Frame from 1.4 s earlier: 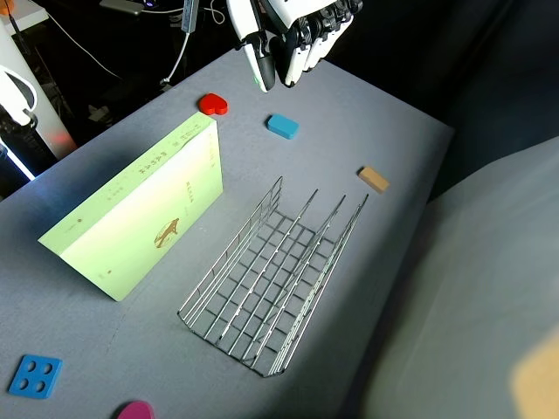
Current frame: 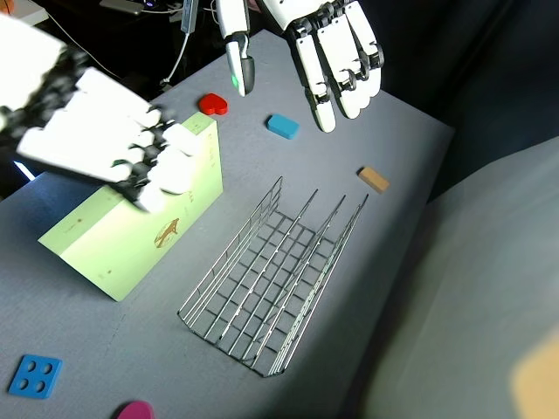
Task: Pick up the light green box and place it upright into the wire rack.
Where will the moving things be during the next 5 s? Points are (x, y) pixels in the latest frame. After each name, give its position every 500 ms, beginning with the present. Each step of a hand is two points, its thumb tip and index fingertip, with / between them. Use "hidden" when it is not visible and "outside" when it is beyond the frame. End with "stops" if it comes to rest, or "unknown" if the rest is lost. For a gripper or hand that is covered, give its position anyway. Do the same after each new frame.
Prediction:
light green box: (141, 203) (141, 203) (141, 203) (141, 203) (143, 204) (136, 203) (124, 201) (143, 202) (169, 204) (212, 202) (228, 210)
left robot hand: (74, 144)/(194, 145) (109, 157)/(206, 170) (122, 161)/(210, 180) (129, 164)/(211, 180) (139, 168)/(191, 179) (136, 164)/(180, 171) (125, 155)/(175, 159) (143, 149)/(199, 151) (169, 146)/(232, 148) (219, 148)/(276, 150) (237, 160)/(288, 164)
right robot hand: (244, 93)/(328, 130) (245, 84)/(333, 118) (255, 75)/(342, 106) stops

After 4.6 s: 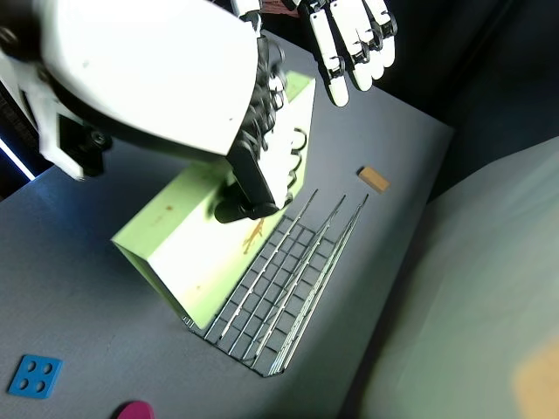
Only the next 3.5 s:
light green box: (220, 201) (230, 212) (235, 224) (239, 236) (235, 245) stops
left robot hand: (229, 148)/(283, 150) (238, 163)/(289, 168) (240, 180)/(285, 184) (241, 196)/(280, 200) (239, 208)/(277, 213) (235, 209)/(281, 214) (218, 196)/(300, 202) (179, 161)/(288, 161)
right robot hand: (259, 75)/(341, 105) (259, 75)/(341, 105) (260, 75)/(341, 105) (261, 75)/(341, 106) (259, 73)/(340, 105) (254, 69)/(340, 101) (247, 65)/(336, 98) (243, 65)/(330, 100)

